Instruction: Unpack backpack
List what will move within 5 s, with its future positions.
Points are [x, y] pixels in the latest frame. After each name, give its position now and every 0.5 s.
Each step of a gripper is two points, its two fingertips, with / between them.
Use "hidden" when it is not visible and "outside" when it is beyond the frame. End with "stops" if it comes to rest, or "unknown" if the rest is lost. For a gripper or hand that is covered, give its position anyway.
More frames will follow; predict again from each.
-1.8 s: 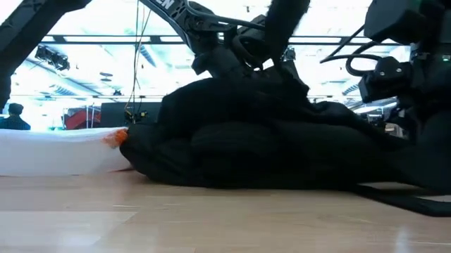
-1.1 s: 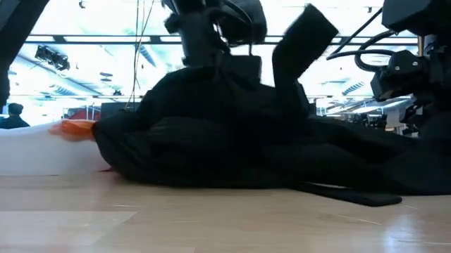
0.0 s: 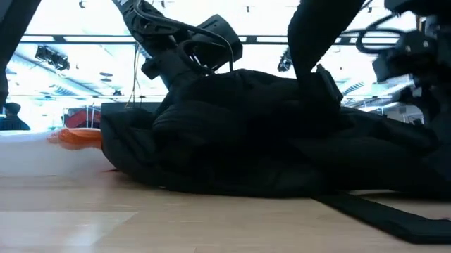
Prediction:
black backpack: [265, 136] [278, 136] [286, 134] [292, 134] stops
robot's left gripper: [236, 181]/[236, 181] [258, 169]/[258, 169] [267, 160]/[267, 160] [270, 167]/[270, 167] stops
robot's right gripper: outside/[448, 149] [336, 101]/[335, 102] [331, 166]/[337, 160] [337, 181]/[348, 171] [345, 165]/[354, 157] [360, 181]/[375, 175] [358, 180]/[367, 176] [342, 153]/[347, 154] [350, 157]/[351, 158] [329, 165]/[337, 165] [325, 164]/[332, 162]

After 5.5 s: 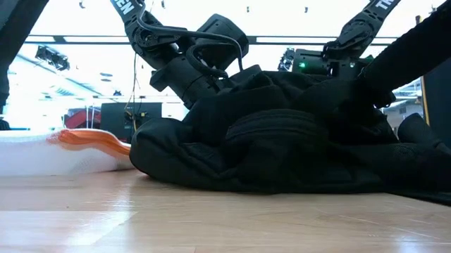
black backpack: [291, 135] [291, 135] [291, 135] [290, 135] [286, 135] [274, 135] [268, 135] [261, 135] stops
robot's left gripper: [270, 170]/[270, 170] [269, 170]/[269, 170] [268, 171]/[268, 171] [268, 171]/[268, 171] [263, 175]/[263, 175] [234, 193]/[234, 193] [238, 193]/[238, 193] stops
robot's right gripper: [335, 186]/[340, 180] [336, 185]/[340, 181] [337, 170]/[340, 168] [328, 150]/[328, 150] [358, 161]/[357, 161] [363, 182]/[364, 176] [348, 179]/[354, 177] [329, 168]/[336, 172] [326, 164]/[331, 163] [320, 166]/[327, 164] [329, 186]/[334, 180]

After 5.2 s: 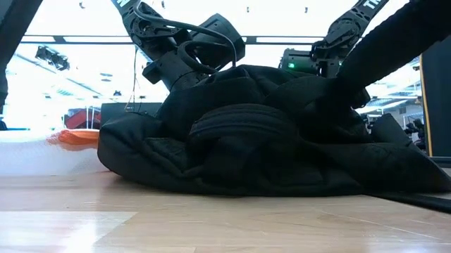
black backpack: [260, 135] [259, 135] [258, 134] [256, 134] [241, 135] [251, 133] [257, 131] [261, 130] [262, 129] [264, 128] [266, 127]
robot's left gripper: [240, 192]/[240, 192] [241, 192]/[241, 192] [242, 191]/[242, 191] [243, 187]/[243, 187] [230, 162]/[230, 162] [249, 184]/[249, 184] [249, 184]/[249, 184] [249, 185]/[249, 185] [251, 184]/[251, 184] [264, 175]/[264, 175] [260, 177]/[260, 177]
robot's right gripper: [331, 185]/[335, 181] [337, 165]/[345, 171] [348, 158]/[350, 163] [349, 161]/[349, 165] [344, 159]/[347, 179] [313, 148]/[318, 170] [314, 151]/[314, 153] [314, 91]/[314, 91] [290, 44]/[290, 44] [239, 39]/[239, 39] [195, 89]/[195, 89]

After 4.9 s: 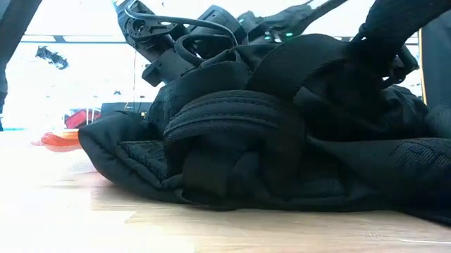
black backpack: [266, 127] [265, 126] [266, 126] [266, 126] [265, 126] [262, 125] [292, 125] [296, 124] [338, 128] [341, 129] [343, 129]
robot's left gripper: [261, 177]/[261, 177] [262, 176]/[262, 176] [264, 174]/[264, 174] [264, 174]/[264, 174] [261, 176]/[261, 176] [261, 178]/[261, 178] [292, 141]/[292, 141] [260, 101]/[260, 101] [264, 124]/[264, 124] [265, 156]/[265, 156] [256, 59]/[256, 59]
robot's right gripper: [199, 84]/[199, 84] [182, 100]/[183, 101] [194, 85]/[195, 91] [234, 80]/[231, 90] [240, 21]/[236, 30] [264, 70]/[263, 77] [306, 136]/[305, 139] [353, 174]/[351, 176] [336, 123]/[335, 126] [291, 58]/[290, 62] [296, 155]/[297, 157]

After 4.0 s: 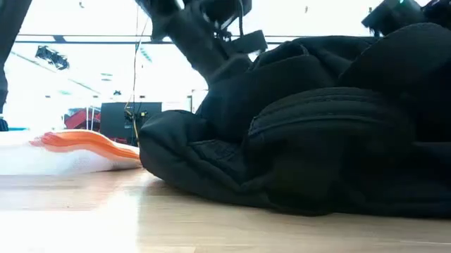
black backpack: [338, 128] [341, 129] [343, 129] [359, 128] [374, 129] [375, 129] [375, 129] [366, 131] [324, 138] [304, 140] [300, 141]
robot's left gripper: [264, 124]/[264, 124] [265, 156]/[265, 156] [256, 59]/[256, 59] [249, 137]/[249, 137] [223, 163]/[223, 163] [145, 144]/[145, 144] [201, 76]/[201, 76] [224, 66]/[224, 66] [230, 77]/[230, 77] [214, 78]/[214, 78] [99, 55]/[99, 55]
robot's right gripper: [336, 123]/[335, 126] [291, 58]/[290, 62] [296, 155]/[297, 157] [346, 168]/[346, 169] [366, 169]/[366, 170] [360, 168]/[359, 168] [307, 105]/[306, 106] [386, 110]/[382, 111] [286, 136]/[287, 136] [259, 36]/[259, 38] [196, 86]/[196, 86]

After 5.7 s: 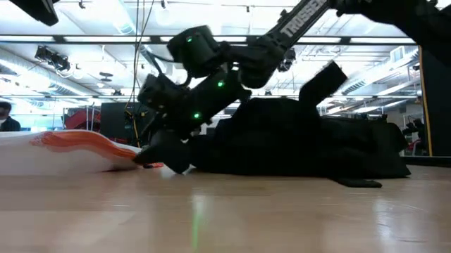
white mesh pouch with orange zipper: [58, 153] [54, 152] [60, 145] [70, 135] [76, 147] [76, 147] [76, 147] [78, 142] [81, 118] [83, 94] [86, 83]
robot's left gripper: [53, 25]/[53, 25] [53, 48]/[53, 48] [52, 55]/[52, 55] [66, 61]/[66, 61] [58, 66]/[58, 66] [51, 40]/[51, 40] [81, 86]/[52, 90] [107, 143]/[60, 183] [126, 143]/[121, 153] [128, 30]/[128, 30] outside
robot's right gripper: [135, 162]/[140, 143] [129, 149]/[130, 146] [133, 128]/[133, 128] [156, 58]/[156, 58] [203, 82]/[203, 82] [204, 109]/[204, 109] [211, 114]/[211, 114] [210, 113]/[210, 113] [208, 112]/[208, 112] [202, 108]/[202, 108] [192, 125]/[192, 124]

